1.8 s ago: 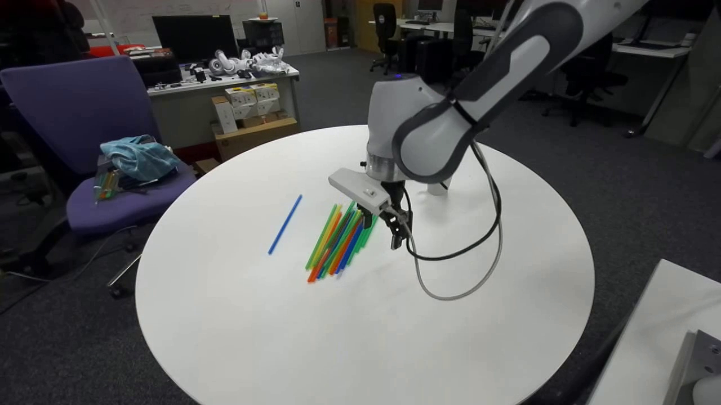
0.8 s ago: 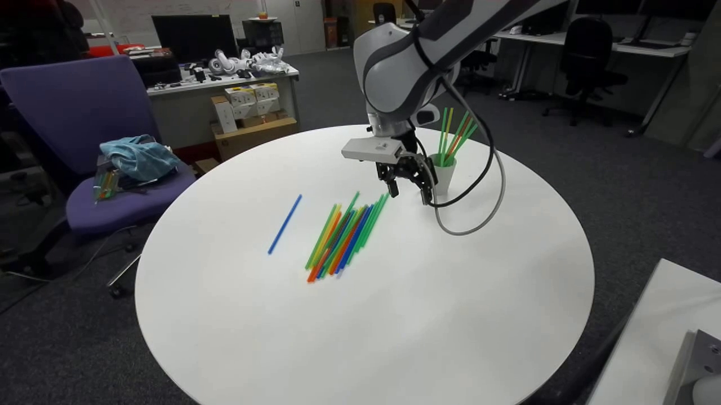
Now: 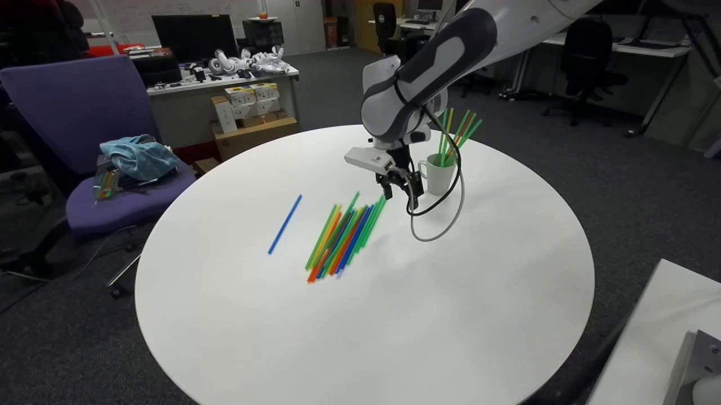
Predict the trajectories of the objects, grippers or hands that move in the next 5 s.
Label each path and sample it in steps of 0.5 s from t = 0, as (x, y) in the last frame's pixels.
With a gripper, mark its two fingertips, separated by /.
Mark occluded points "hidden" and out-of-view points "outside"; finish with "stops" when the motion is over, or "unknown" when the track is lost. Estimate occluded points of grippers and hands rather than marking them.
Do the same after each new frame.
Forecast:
gripper: (414, 209)/(390, 199) (406, 211)/(379, 205) (405, 213)/(378, 207) (410, 222)/(383, 217) (407, 218)/(380, 213) (407, 214)/(380, 209) (407, 216)/(381, 210) (401, 210)/(376, 203) stops

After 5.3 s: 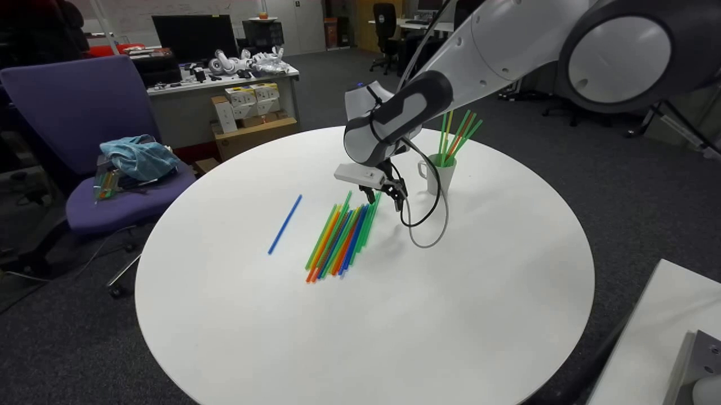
green straw: (373, 218) (373, 218) (374, 219) (379, 219) (381, 216) (380, 211) (379, 206) (386, 171) (393, 139) (406, 117) (436, 118)
pile of coloured straws: (339, 240) (339, 240) (339, 240) (339, 240) (332, 239) (318, 236) (303, 233) stops
gripper: (399, 209)/(374, 203) (400, 211)/(376, 205) (399, 211)/(375, 205) (394, 213)/(380, 209) (389, 209)/(387, 209) (389, 208)/(389, 207) (389, 199)/(389, 199) (392, 181)/(392, 181) (401, 126)/(401, 126) (418, 92)/(418, 92) (454, 74)/(454, 74)

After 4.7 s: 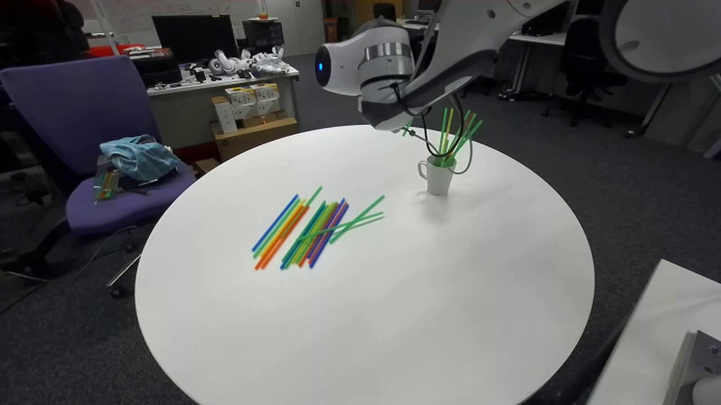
green straw: (416, 111) (444, 120) hidden hidden hidden (452, 140) (445, 142) (442, 141) (439, 143) (446, 139) (539, 113)
gripper: (430, 84)/(429, 83) (462, 78)/(462, 78) (474, 99)/(474, 99) (485, 99)/(485, 98) (472, 101)/(471, 100) (468, 104)/(468, 104) (467, 126)/(467, 125) (467, 130)/(456, 122) (453, 136)/(434, 117) (424, 152)/(406, 135) (404, 171)/(384, 157)

